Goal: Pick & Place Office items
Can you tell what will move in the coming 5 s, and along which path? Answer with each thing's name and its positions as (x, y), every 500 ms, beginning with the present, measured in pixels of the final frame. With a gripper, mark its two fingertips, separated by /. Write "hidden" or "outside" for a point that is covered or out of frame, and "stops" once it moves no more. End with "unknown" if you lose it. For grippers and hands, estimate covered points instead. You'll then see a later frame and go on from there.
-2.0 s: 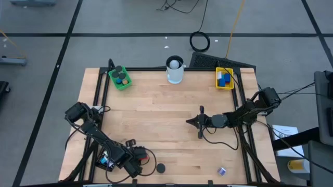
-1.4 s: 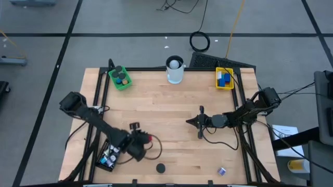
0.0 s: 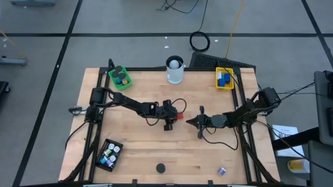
red block: (178, 116) (178, 116) (178, 116) (178, 117) (178, 117) (180, 115) (186, 111) (190, 107) hidden hidden hidden
robot's left gripper: (175, 114)/(176, 120) (169, 115)/(168, 122) (162, 114)/(162, 114) (159, 112)/(159, 113) stops
robot's right gripper: (186, 122)/(186, 122) (186, 122)/(186, 122) (181, 116)/(182, 113) (176, 119)/(177, 111) (177, 121)/(178, 112) (177, 121)/(177, 114) (177, 119)/(178, 114) (191, 101)/(194, 97) (217, 81)/(222, 79) (225, 78)/(230, 77) (225, 79)/(230, 78)

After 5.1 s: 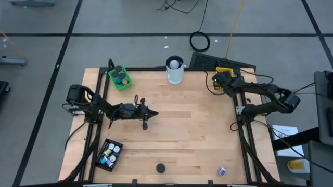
red bottle with black cap: (161, 168) (161, 168) (161, 168) (161, 168) (161, 168) (161, 168) (161, 168) (161, 168) (161, 167) (158, 149) (143, 111)
robot's left gripper: (159, 113)/(159, 114) (159, 113)/(159, 114) (159, 112)/(159, 113) (160, 121)/(160, 121) (159, 130)/(159, 130) (155, 152)/(154, 156) (159, 160)/(156, 172) (163, 163)/(160, 175) (166, 164)/(163, 174) (166, 159)/(165, 166) (146, 106)/(149, 112)
robot's right gripper: (226, 80)/(231, 79) (225, 80)/(231, 79) (225, 80)/(227, 79) (209, 95)/(209, 95) (193, 118)/(193, 118) (184, 126)/(184, 126) stops

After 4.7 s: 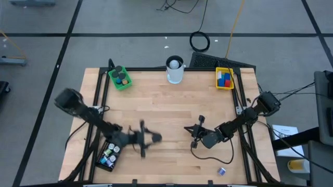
red bottle with black cap: (157, 138) (136, 100) (131, 94) (132, 96) (134, 97) (136, 99) hidden hidden hidden hidden hidden
robot's left gripper: (162, 140)/(162, 147) (137, 96)/(141, 100) (130, 90)/(135, 93) (133, 93)/(137, 96) (133, 93)/(138, 98) (136, 92)/(143, 100) (135, 91)/(142, 98) (133, 93)/(140, 101) (135, 95)/(139, 100) (123, 82)/(128, 87) (112, 78)/(118, 81)

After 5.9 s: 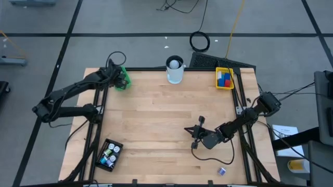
robot's left gripper: (113, 78)/(119, 80) (114, 79)/(121, 82) (110, 77)/(118, 82) (115, 81)/(115, 81) (116, 80)/(116, 80) (117, 80)/(118, 81) (113, 78)/(116, 80) (138, 89)/(138, 89) (143, 110)/(143, 111) stops
robot's right gripper: (184, 129)/(184, 129) (184, 129)/(184, 129) (184, 129)/(184, 129) (184, 129)/(184, 129) (184, 129)/(184, 129) (184, 129)/(184, 129) (184, 129)/(184, 129) (185, 129)/(185, 129) (196, 134)/(196, 134) (217, 155)/(218, 149) (225, 168)/(227, 157)

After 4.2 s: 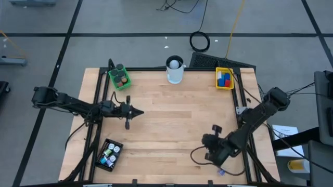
purple thread spool: (222, 171) (222, 171) (222, 171) hidden hidden hidden hidden hidden (157, 142) stops
robot's left gripper: (144, 112)/(144, 113) (145, 112)/(145, 112) (145, 112)/(145, 112) (145, 112)/(145, 113) (145, 112)/(145, 113) (144, 112)/(145, 113) (144, 112)/(144, 112) (144, 111)/(144, 112) (144, 112)/(144, 112) (144, 113)/(144, 114) (149, 120)/(149, 121)
robot's right gripper: (204, 142)/(204, 141) (221, 163)/(223, 155) (228, 169)/(230, 158) (223, 176)/(223, 165) (226, 178)/(223, 167) (221, 175)/(220, 170) (179, 150)/(179, 145) (163, 142)/(162, 138) (160, 145)/(159, 137) (170, 134)/(170, 128) (186, 123)/(186, 123)

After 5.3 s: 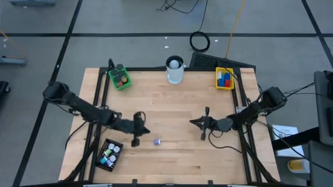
purple thread spool: (157, 142) (157, 142) (157, 142) (156, 142) (149, 144) (143, 146) (131, 149) (116, 153) (107, 155) (109, 154) hidden
robot's left gripper: (151, 130)/(151, 131) (156, 140)/(156, 146) (158, 134)/(159, 147) (160, 136)/(160, 146) (160, 138)/(160, 146) (156, 141)/(156, 145) (126, 151)/(126, 156) (105, 158)/(106, 162) (105, 152)/(108, 157) (108, 148)/(113, 156) (129, 137)/(129, 141)

